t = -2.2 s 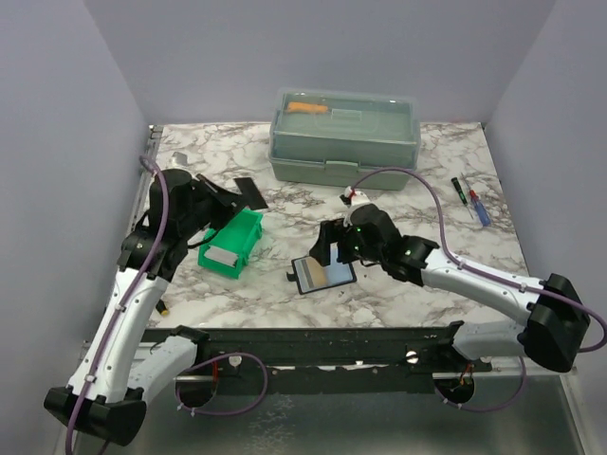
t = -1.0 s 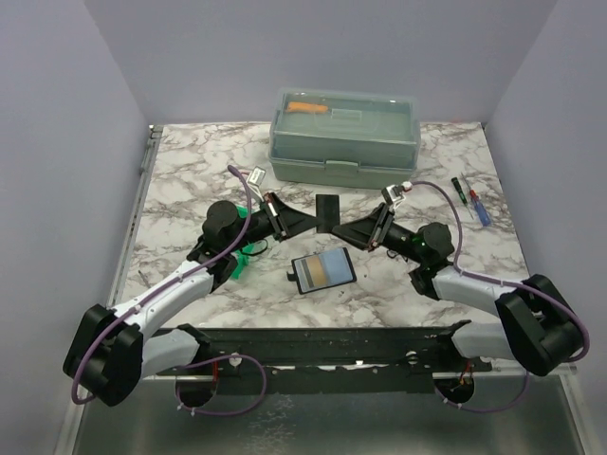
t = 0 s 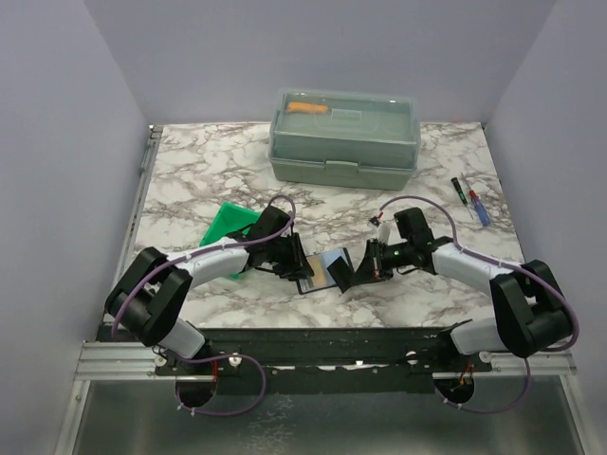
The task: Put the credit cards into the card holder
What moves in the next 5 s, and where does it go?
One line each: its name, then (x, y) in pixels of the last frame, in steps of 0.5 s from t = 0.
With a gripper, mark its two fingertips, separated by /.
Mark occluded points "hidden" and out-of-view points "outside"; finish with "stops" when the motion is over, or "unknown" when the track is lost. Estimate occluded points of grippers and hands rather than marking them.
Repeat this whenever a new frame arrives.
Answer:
black credit card: (341, 274) (336, 275) (332, 274) (327, 266) (326, 264) (326, 263) (324, 264) (321, 265) (321, 265) (316, 268) (310, 270)
robot's left gripper: (306, 275)/(313, 273) (299, 278)/(303, 277) (299, 278)/(303, 277) (299, 278)/(302, 277) (298, 278)/(302, 277) (297, 277)/(301, 277) (297, 278)/(300, 277) (296, 278)/(300, 277) (296, 278)/(299, 277) (296, 278)/(299, 277) (286, 278)/(292, 276)
robot's right gripper: (351, 282)/(351, 282) (346, 284)/(346, 284) (344, 282)/(344, 282) (334, 273)/(334, 273) (328, 276)/(332, 277) (331, 272)/(340, 272) (327, 274)/(329, 274) (326, 275)/(326, 275) (321, 275)/(327, 276) stops

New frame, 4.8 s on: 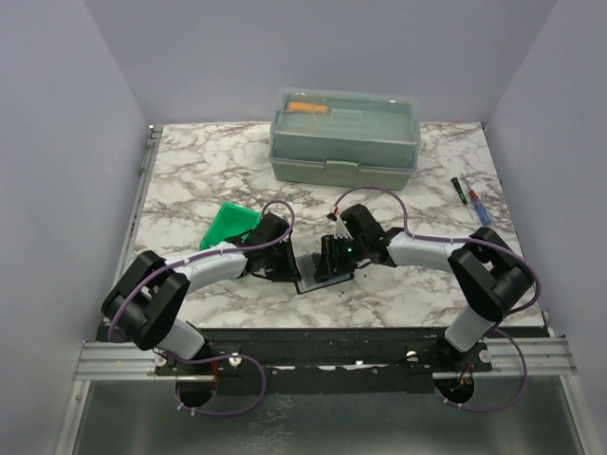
robot's left gripper: (294, 278)/(299, 277) (288, 278)/(291, 277) (292, 275)/(295, 275) (286, 273)/(300, 269) (204, 238)/(233, 215) (201, 263)/(221, 238) (204, 269)/(221, 244) (205, 273)/(222, 250) stops
robot's right gripper: (317, 275)/(326, 274) (310, 273)/(319, 271) (314, 271)/(324, 270) (313, 262)/(328, 260) (328, 258)/(345, 256) (337, 258)/(353, 256) stops

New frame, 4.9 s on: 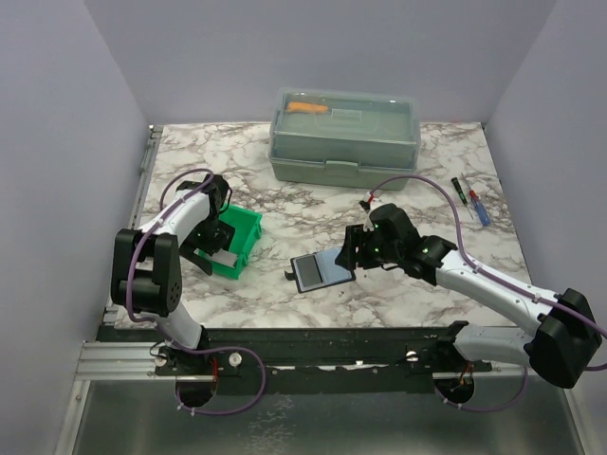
green plastic bin: (230, 243) (230, 243) (229, 244) (229, 245) (229, 246) (229, 247) (229, 247) (230, 242) (232, 234) (234, 227) (234, 227)
stack of grey cards: (221, 256) (221, 257) (220, 258) (219, 260) (218, 262) (218, 263) (218, 263) (220, 256) (223, 248) (224, 241) (223, 243)
robot's left gripper: (208, 273)/(224, 251) (209, 269)/(222, 250) (208, 277)/(226, 252) (211, 273)/(224, 253) (215, 264)/(221, 255) (211, 267)/(223, 249) (210, 277)/(227, 251) (213, 277)/(230, 251) (218, 265)/(234, 241) (219, 261)/(234, 239) (218, 258)/(231, 239)

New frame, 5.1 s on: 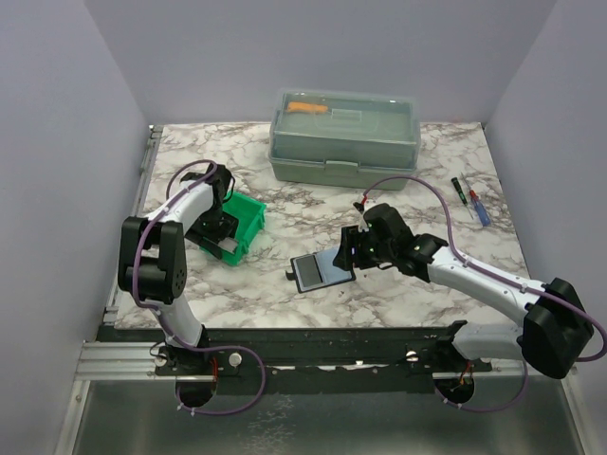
robot's left gripper: (218, 257)/(230, 240) (218, 253)/(228, 239) (218, 250)/(227, 238) (219, 247)/(225, 238) (219, 244)/(225, 236) (219, 245)/(224, 237) (211, 258)/(228, 235) (214, 256)/(225, 241) (217, 249)/(222, 243) (220, 244)/(220, 244) (217, 237)/(217, 237)

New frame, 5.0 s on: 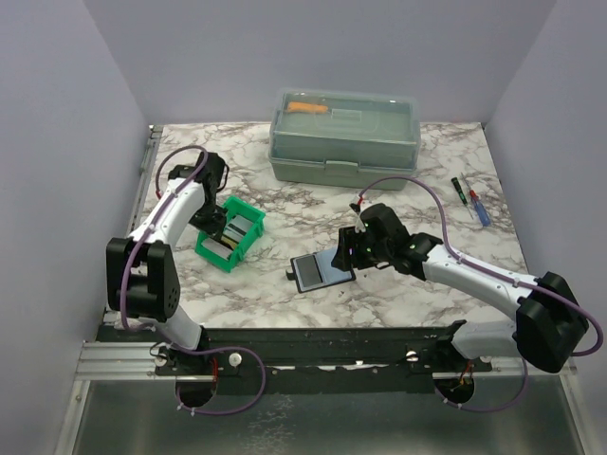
green plastic bin: (230, 234) (230, 234) (230, 234) (230, 234) (227, 237) (226, 239) (226, 239) (226, 239) (226, 239) (233, 233) (239, 225)
stack of grey cards: (228, 237) (228, 237) (228, 237) (228, 237) (225, 240) (224, 242) (224, 242) (224, 242) (224, 242) (231, 234) (238, 226)
robot's left gripper: (217, 237)/(217, 237) (210, 221)/(210, 220) (205, 254)/(225, 228) (206, 268)/(223, 246) (210, 259)/(217, 249) (211, 254)/(216, 248) (208, 256)/(217, 245) (207, 258)/(230, 237) (223, 219)/(247, 202) (251, 219)/(264, 213) (264, 214)/(271, 214)
robot's right gripper: (333, 263)/(348, 260) (330, 262)/(344, 259) (328, 260)/(343, 257) (328, 258)/(343, 255) (328, 259)/(343, 255) (328, 258)/(343, 255) (328, 259)/(343, 255) (322, 259)/(337, 255) (321, 255)/(336, 252) (325, 255)/(339, 251) (327, 256)/(342, 252)

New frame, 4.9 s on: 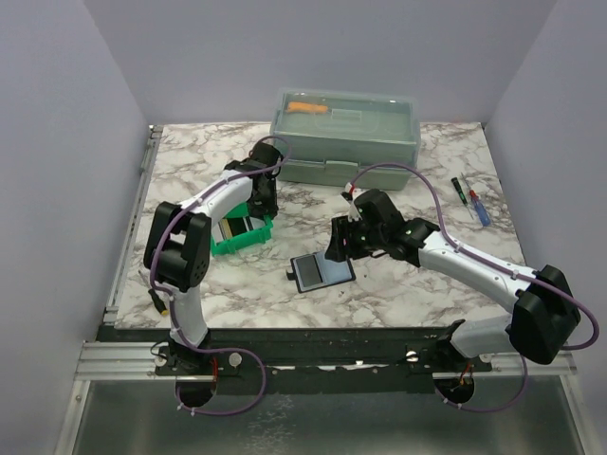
green plastic bin: (239, 227) (239, 217) (239, 212) (239, 212) (238, 212) (236, 212) (236, 212) (236, 212) (231, 214) (227, 215) (224, 215)
stack of grey cards: (238, 227) (239, 218) (239, 214) (239, 214) (238, 215) (236, 215) (236, 215) (236, 215) (231, 216) (227, 218) (224, 218)
robot's left gripper: (262, 217)/(271, 217) (253, 206)/(275, 208) (211, 192)/(243, 188) (201, 210)/(228, 206) (207, 220)/(222, 217) (202, 222)/(223, 218) (198, 218)/(219, 213) (199, 220)/(219, 216) (197, 220)/(211, 218) (198, 219)/(208, 217) (201, 217)/(205, 217)

